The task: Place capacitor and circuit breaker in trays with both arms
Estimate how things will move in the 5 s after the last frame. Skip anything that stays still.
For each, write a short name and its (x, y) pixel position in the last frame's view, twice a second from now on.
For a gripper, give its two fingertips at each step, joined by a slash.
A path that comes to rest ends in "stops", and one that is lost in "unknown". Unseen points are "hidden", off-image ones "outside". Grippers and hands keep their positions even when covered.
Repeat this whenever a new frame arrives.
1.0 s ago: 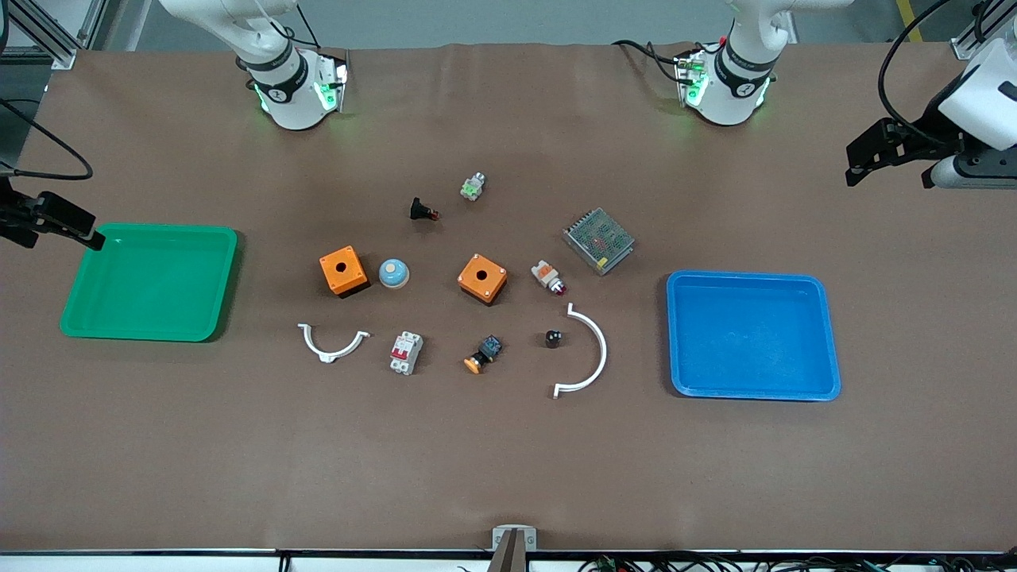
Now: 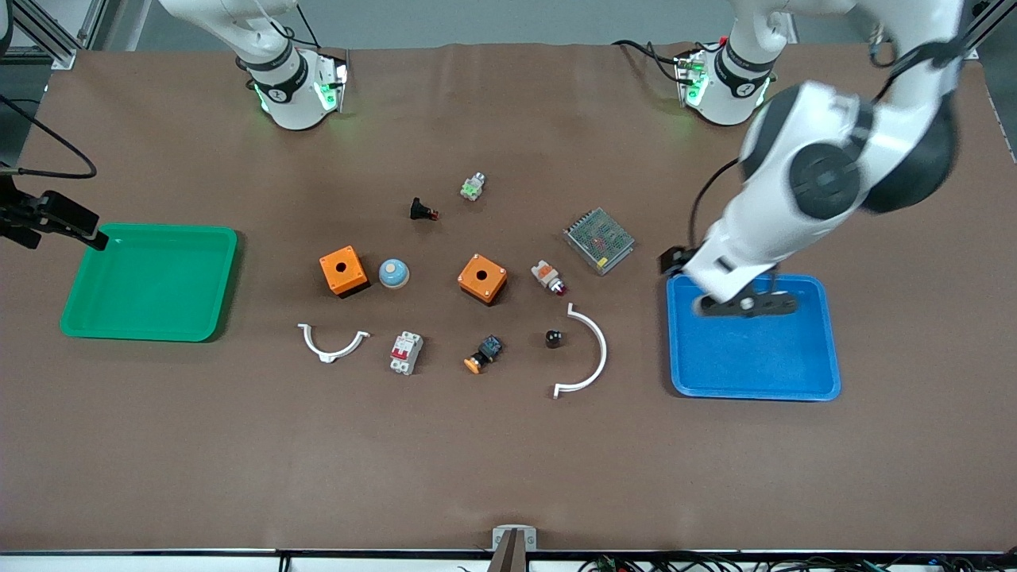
small black capacitor: (553, 338) hidden hidden hidden hidden hidden hidden hidden (774, 334) stops
white and red circuit breaker: (405, 353) (405, 353) (405, 353) (405, 353) (405, 353) (405, 353) (405, 353) (405, 353) (381, 352) (284, 349) (187, 345)
robot's left gripper: (674, 273)/(729, 271) (584, 331)/(624, 321) (540, 341)/(568, 331) (543, 341)/(559, 336) (606, 354)/(622, 347) (726, 340)/(742, 333) (770, 337)/(785, 331) (765, 343)/(789, 334) (845, 314)/(902, 306) (883, 258)/(951, 252) (890, 215)/(961, 209)
robot's right gripper: (42, 244)/(104, 245) (41, 249)/(104, 249) (125, 265)/(186, 261) (251, 303)/(305, 297) (357, 303)/(406, 307) (378, 328)/(422, 337) (384, 341)/(425, 351) (386, 344)/(421, 354) (397, 352)/(414, 357) (311, 360)/(330, 364) (170, 346)/(191, 346)

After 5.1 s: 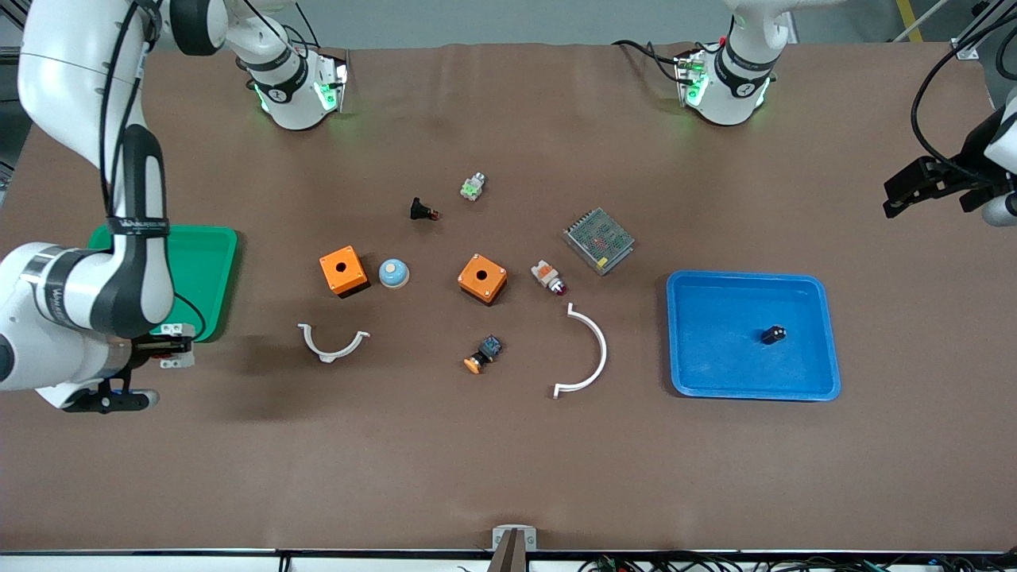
white and red circuit breaker: (175, 345) (153, 322) (128, 297) (140, 281) stops
robot's left gripper: (889, 211)/(960, 206) (872, 176)/(945, 173) (857, 181)/(926, 181) (856, 185)/(924, 184) (856, 189)/(924, 189) (857, 189)/(925, 189) (857, 190)/(926, 190) (861, 190)/(929, 190) (863, 189)/(931, 187) (867, 184)/(936, 181) (867, 179)/(938, 176)
robot's right gripper: (166, 342)/(187, 342) (142, 320)/(161, 318) (118, 295)/(136, 292) (132, 277)/(149, 275) (132, 266)/(148, 265) (135, 274)/(151, 273) (114, 281)/(152, 279) (70, 324)/(120, 317) (97, 357)/(154, 348) (60, 312)/(129, 306) (51, 268)/(118, 270)

